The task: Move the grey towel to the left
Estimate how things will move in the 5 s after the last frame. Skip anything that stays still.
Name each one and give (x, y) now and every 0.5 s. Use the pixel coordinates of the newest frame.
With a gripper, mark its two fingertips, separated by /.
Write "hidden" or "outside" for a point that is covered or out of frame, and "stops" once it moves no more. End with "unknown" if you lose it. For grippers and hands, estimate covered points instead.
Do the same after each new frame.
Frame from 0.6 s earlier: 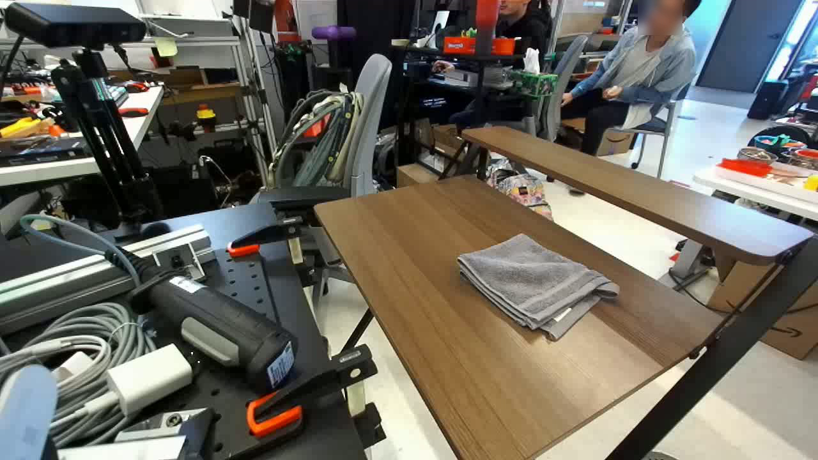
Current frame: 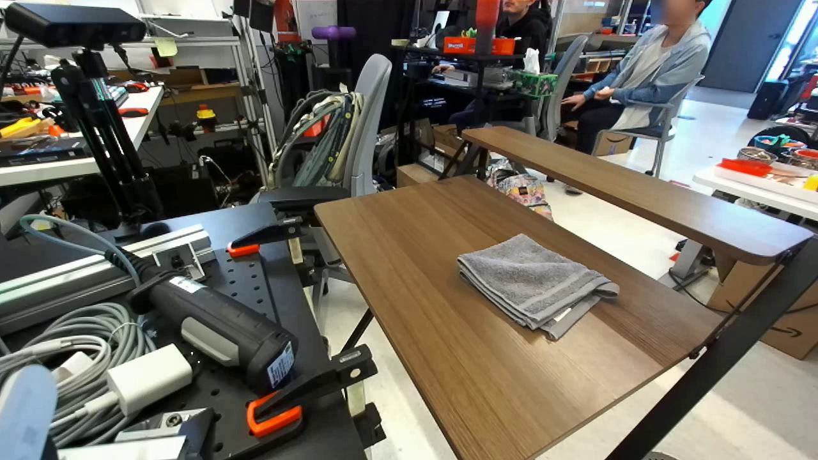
black two-finger gripper: outside outside outside outside outside outside (353, 92)/(348, 82) (437, 157)/(428, 141) (530, 212)/(515, 187) (557, 265)/(537, 235) (535, 293)/(519, 259)

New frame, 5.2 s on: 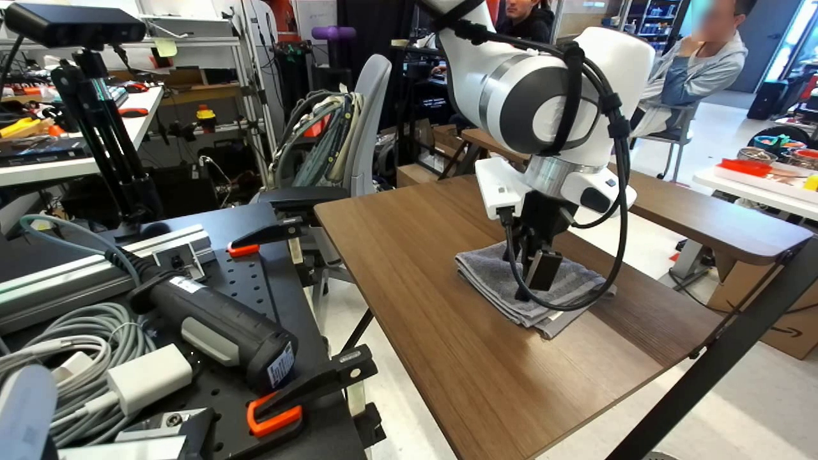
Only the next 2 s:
folded grey towel: (533, 285) (491, 266) (456, 246) (430, 227) (414, 215)
black two-finger gripper: (523, 299)/(509, 262) (484, 278)/(468, 244) (452, 257)/(434, 228) (429, 234)/(410, 212) (415, 221)/(396, 203)

